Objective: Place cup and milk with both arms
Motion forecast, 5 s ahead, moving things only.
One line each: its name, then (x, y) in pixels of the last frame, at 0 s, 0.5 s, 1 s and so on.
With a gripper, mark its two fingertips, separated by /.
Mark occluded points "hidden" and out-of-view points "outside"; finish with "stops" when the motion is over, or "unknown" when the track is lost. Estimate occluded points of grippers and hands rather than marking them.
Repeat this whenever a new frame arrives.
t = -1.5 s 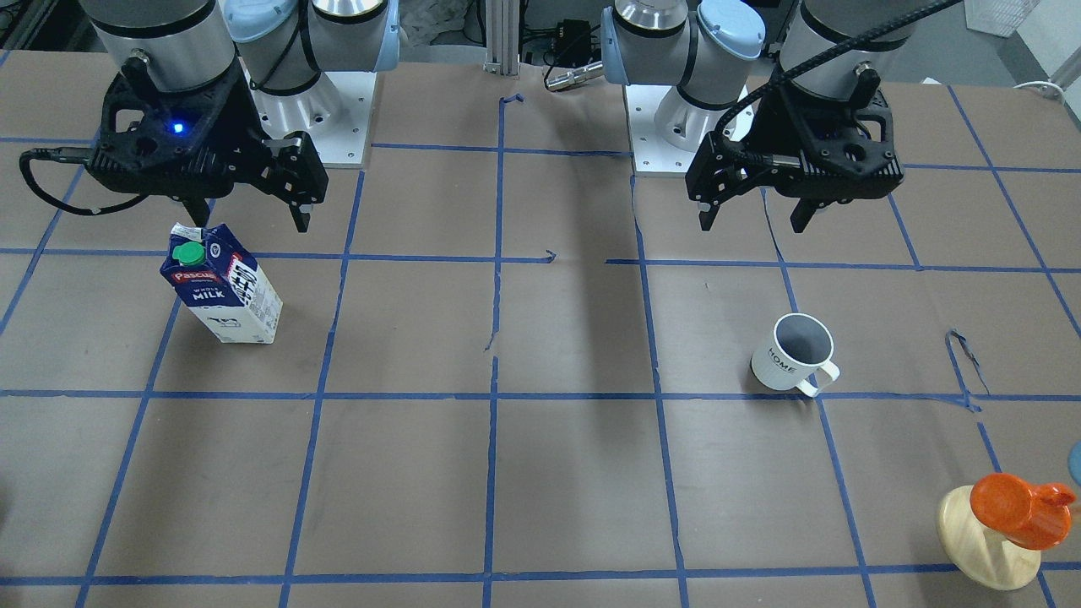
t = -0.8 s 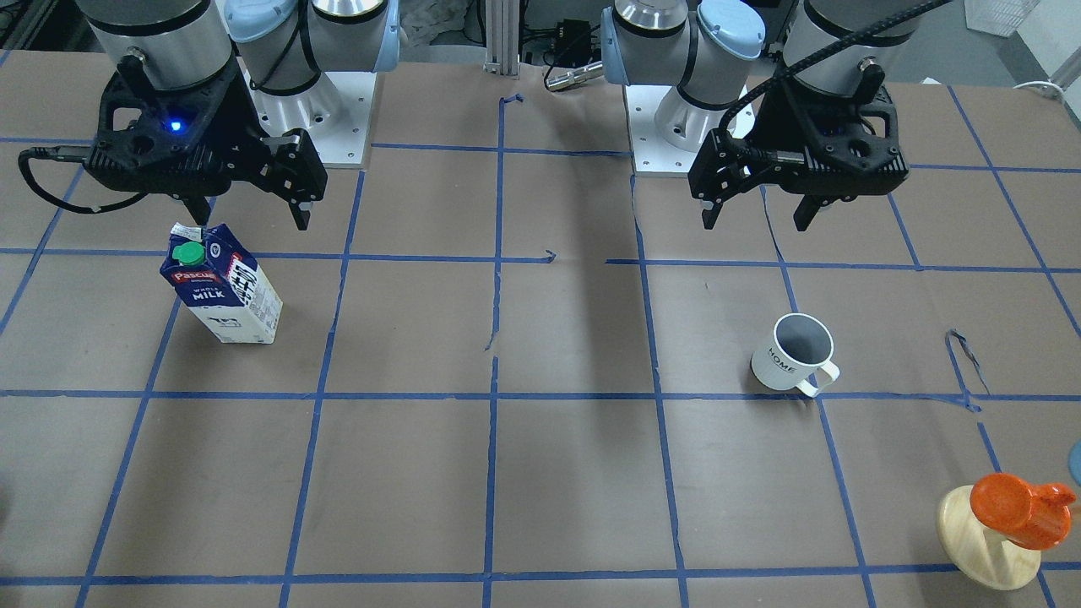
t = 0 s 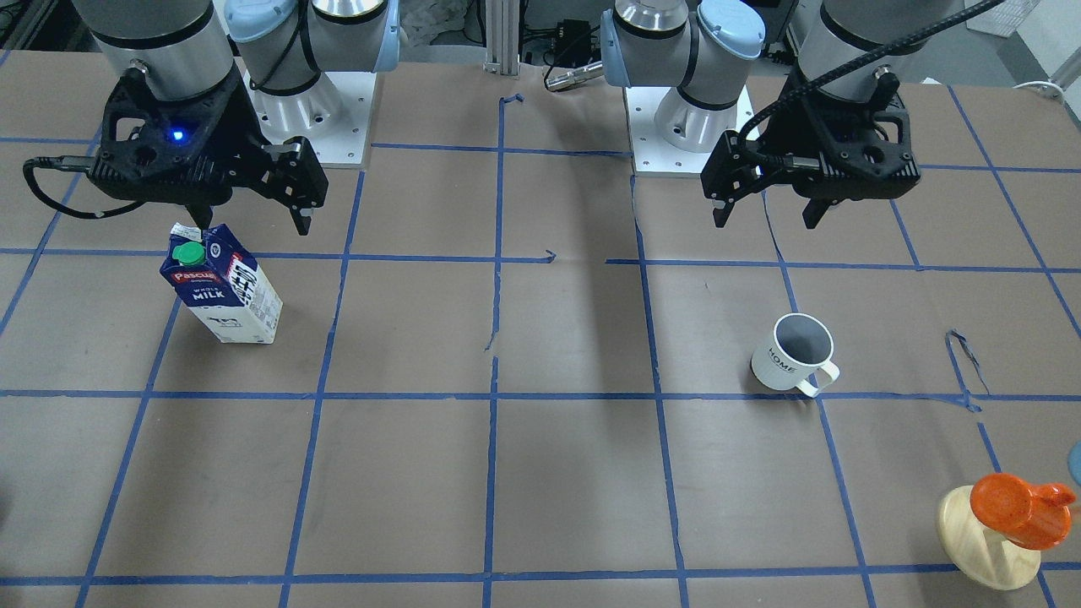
white mug: (794, 355) (794, 355) (794, 355) (794, 355) (794, 355) (788, 356) (781, 358) (688, 374) (592, 390) (531, 402) (498, 402)
robot's left gripper: (803, 223)/(721, 222) (802, 224)/(721, 223) (837, 249)/(759, 244) (888, 320)/(822, 316) (870, 346)/(815, 341) (841, 353)/(808, 350) (807, 356)/(805, 355) (724, 361)/(721, 361) (614, 376)/(611, 376) (543, 396)/(540, 396) (526, 393)/(523, 394)
robot's right gripper: (301, 228)/(211, 222) (304, 227)/(214, 222) (295, 232)/(207, 225) (268, 237)/(184, 229) (277, 227)/(192, 217) (295, 221)/(208, 212) (296, 219)/(209, 213) (296, 222)/(208, 218) (296, 224)/(208, 219) stops

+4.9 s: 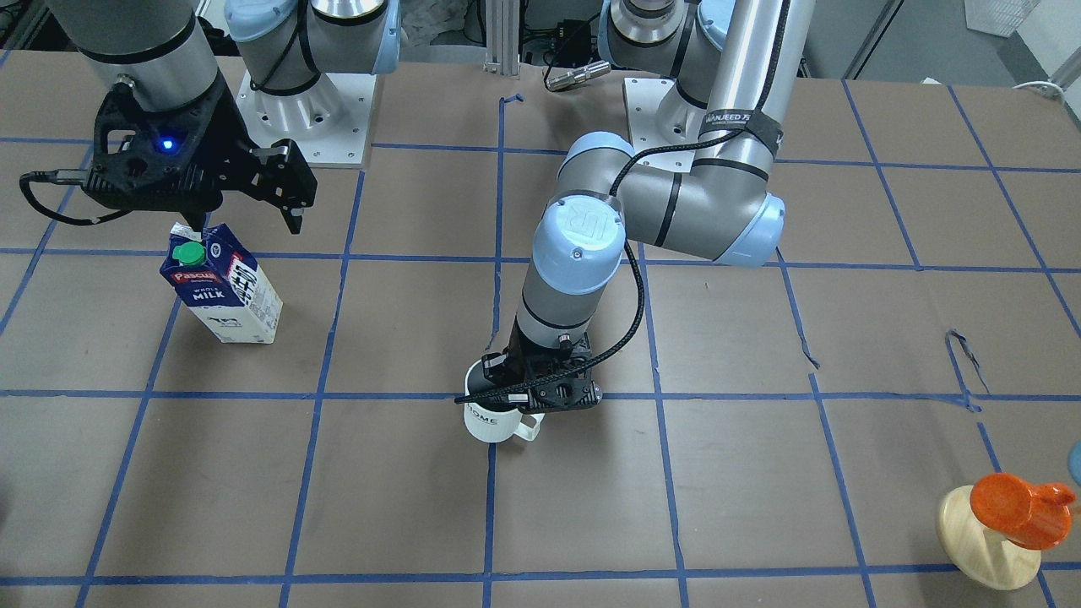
blue and white milk carton: (223, 285) (223, 285) (223, 285) (223, 285) (223, 285) (216, 291) (206, 300) (228, 323) (296, 366) (356, 399) (384, 391)
robot's left gripper: (526, 394)/(523, 394) (523, 390)/(517, 390) (606, 390)/(542, 391) (776, 330)/(696, 328) (858, 239)/(769, 240) (837, 235)/(751, 233) stops
robot's right gripper: (293, 227)/(205, 224) (219, 234)/(133, 232) (207, 235)/(128, 234) (224, 245)/(154, 247) (240, 251)/(173, 252) (234, 253)/(186, 254) (212, 257)/(179, 257) (206, 290)/(172, 289) (281, 362)/(244, 361) (394, 357)/(359, 356) (420, 354)/(388, 352)

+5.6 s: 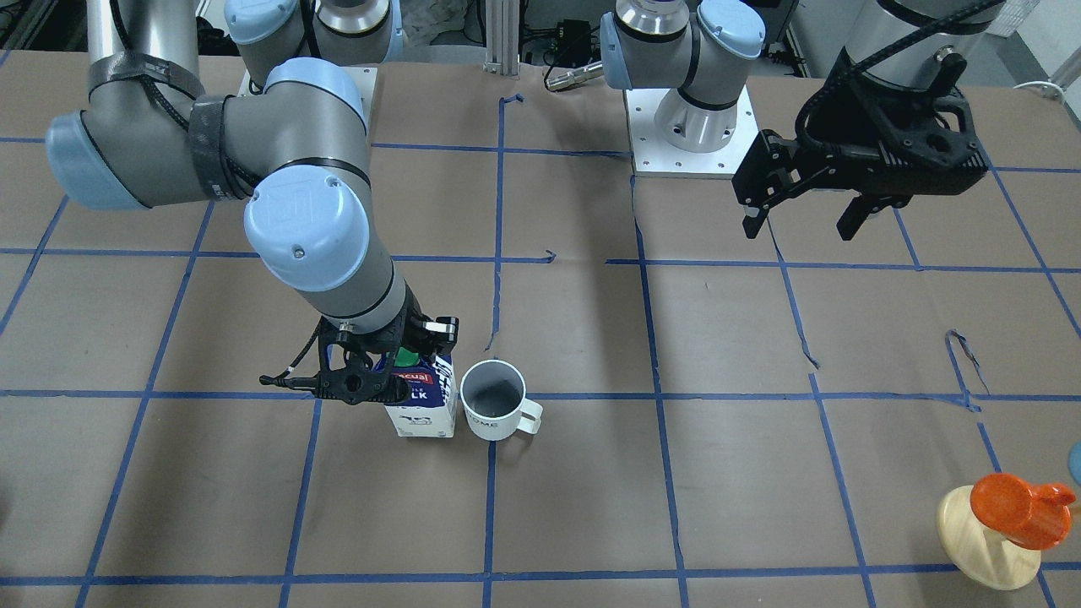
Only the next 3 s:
robot's right gripper: (428, 352)/(396, 350) (433, 352)/(384, 349) (403, 325)/(323, 320) (357, 247)/(267, 246) (324, 200)/(229, 202) (278, 201)/(179, 197) (264, 197)/(168, 192)

